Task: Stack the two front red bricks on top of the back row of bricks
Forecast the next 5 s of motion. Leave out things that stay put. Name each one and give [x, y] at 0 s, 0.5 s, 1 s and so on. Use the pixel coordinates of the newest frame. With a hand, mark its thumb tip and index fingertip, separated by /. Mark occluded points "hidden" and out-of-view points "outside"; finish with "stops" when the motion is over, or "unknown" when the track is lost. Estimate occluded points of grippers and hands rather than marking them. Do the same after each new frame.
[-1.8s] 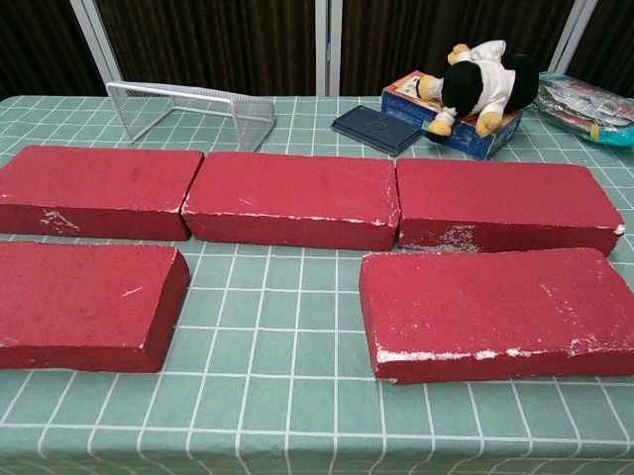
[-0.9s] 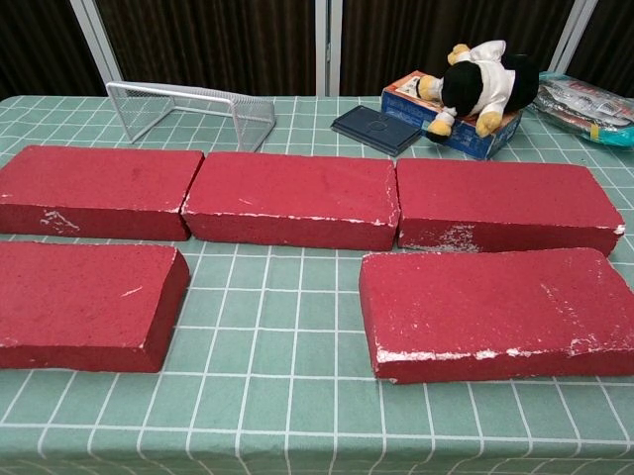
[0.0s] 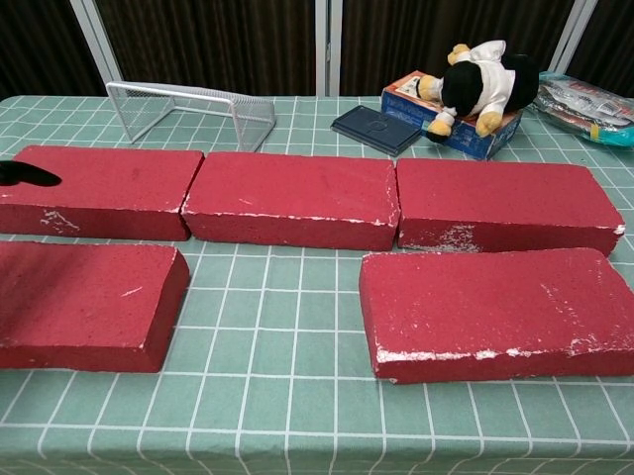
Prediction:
red brick: [75, 306] [75, 306] [75, 306] [75, 306] [78, 278] [97, 182] [141, 147] [152, 159] [149, 161] [152, 168] [153, 164]
left robot hand: [0, 312]/[60, 181] [32, 341]/[104, 208] [52, 361]/[131, 230] [57, 364]/[132, 237] [54, 341]/[134, 207] [89, 236]/[161, 121] [161, 187]/[219, 99] [180, 195]/[232, 115] [178, 196]/[227, 117] [181, 203]/[229, 123] [180, 199]/[231, 120]

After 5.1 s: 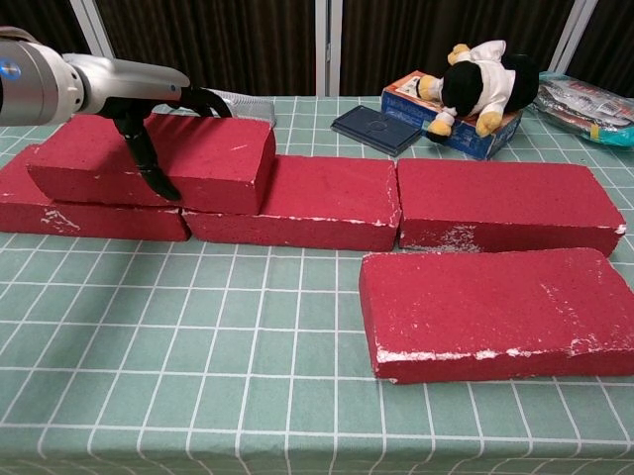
left robot hand: [180, 198]/[232, 119] [177, 201]/[229, 121] [175, 203]/[228, 120] [174, 199]/[228, 113] [104, 167]/[159, 61] outside outside outside outside outside outside
right robot hand: outside outside outside outside outside outside outside [601, 364]/[496, 228] [556, 369]/[462, 241] [527, 375]/[440, 247] [513, 369]/[434, 238]

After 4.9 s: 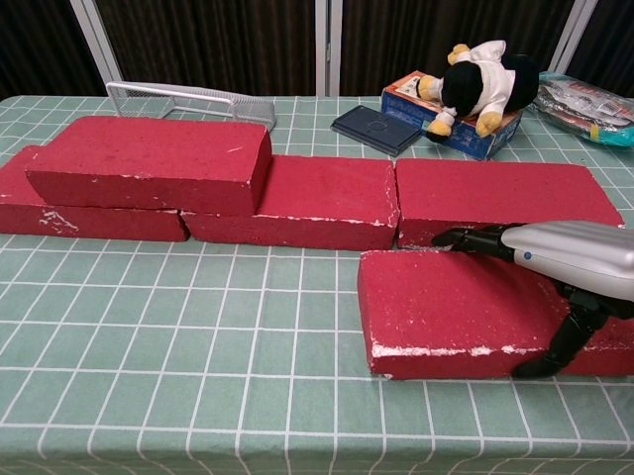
red brick with chipped white edge: [497, 315] [499, 297] [504, 166] [439, 154] [393, 153] [381, 163] [376, 165] [374, 167] [371, 170] stops
right robot hand: [513, 372]/[433, 242] [514, 357]/[437, 221] [510, 224]/[442, 94] [444, 201]/[387, 93] [398, 193]/[347, 100] [386, 201]/[334, 112] [380, 202]/[331, 115] [378, 204]/[331, 117] [375, 207]/[331, 119] stops

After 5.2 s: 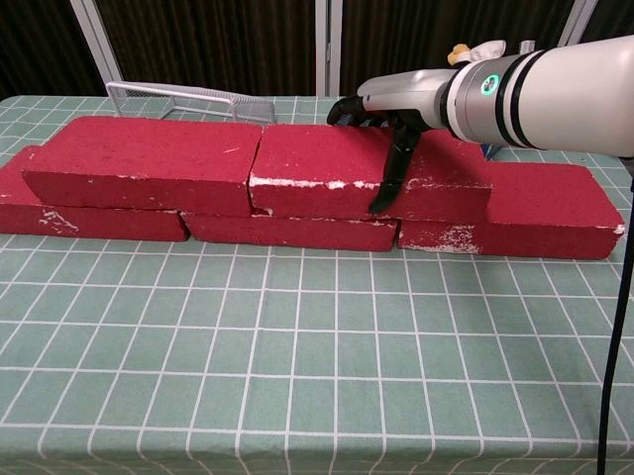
red brick: [147, 165] [143, 166] [142, 166] [139, 166] [139, 166] [139, 166] [137, 166] [134, 166] stops
right robot hand: [371, 211]/[328, 123] [366, 212]/[324, 124] [367, 211]/[323, 122] [364, 210]/[320, 121] [364, 210]/[320, 121] [364, 209]/[320, 120] [362, 208]/[318, 120] [361, 207]/[316, 119] [361, 208]/[316, 120] [363, 210]/[315, 117] [391, 179]/[338, 75]

